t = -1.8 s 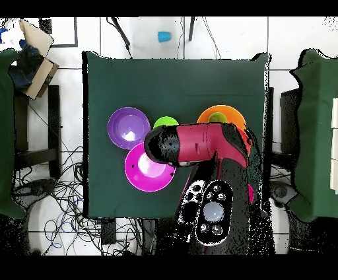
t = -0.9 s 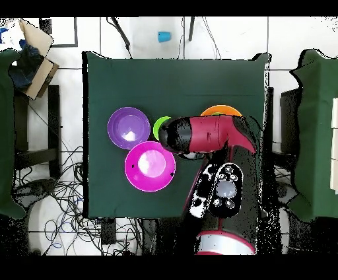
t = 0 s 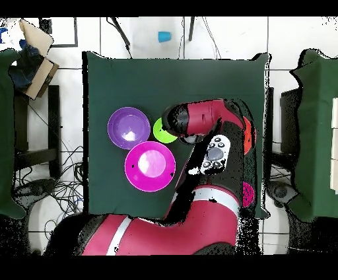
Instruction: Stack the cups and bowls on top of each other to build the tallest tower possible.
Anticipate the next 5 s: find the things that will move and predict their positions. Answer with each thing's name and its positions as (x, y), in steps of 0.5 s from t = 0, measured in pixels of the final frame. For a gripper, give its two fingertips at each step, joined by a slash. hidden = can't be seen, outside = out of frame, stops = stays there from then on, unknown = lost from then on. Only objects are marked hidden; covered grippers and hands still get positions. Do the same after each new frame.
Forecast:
red-orange bowl: (231, 135) (233, 132) (232, 133) (228, 139) (225, 146) (229, 144) (231, 143) (231, 143) (231, 141) (230, 139) (229, 138)
gripper: (213, 132)/(213, 132) (214, 128)/(214, 128) (213, 128)/(213, 128) (210, 135)/(210, 135) (208, 142)/(208, 142) (212, 139)/(212, 139) (213, 138)/(213, 138) (213, 138)/(213, 138) (213, 136)/(213, 136) (212, 134)/(212, 134) (211, 133)/(211, 133)

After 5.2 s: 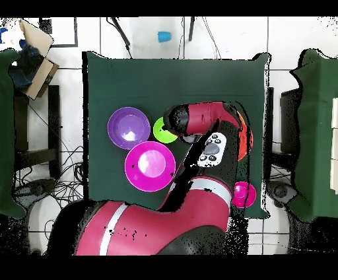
red-orange bowl: (229, 138) (229, 138) (226, 139) (222, 141) (221, 141) (222, 139) (223, 137) (224, 136) (225, 135) (227, 131) (227, 127)
gripper: (211, 133)/(211, 133) (211, 133)/(211, 133) (210, 132)/(210, 132) (208, 132)/(208, 132) (207, 130)/(207, 130) (207, 129)/(207, 129) (208, 127)/(208, 127) (208, 126)/(208, 126) (208, 128)/(208, 128) (208, 125)/(208, 125) (208, 121)/(208, 121)

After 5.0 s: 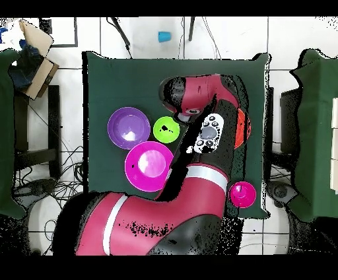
red-orange bowl: (227, 127) (227, 126) (227, 126) (226, 129) (224, 132) stops
gripper: (208, 121)/(208, 121) (208, 120)/(208, 120) (208, 120)/(208, 120) (209, 120)/(209, 120) (204, 124)/(213, 127) (206, 123)/(215, 127) (205, 122)/(214, 126) (198, 116)/(207, 121) (198, 114)/(207, 118) (195, 114)/(205, 118) (192, 117)/(202, 121)

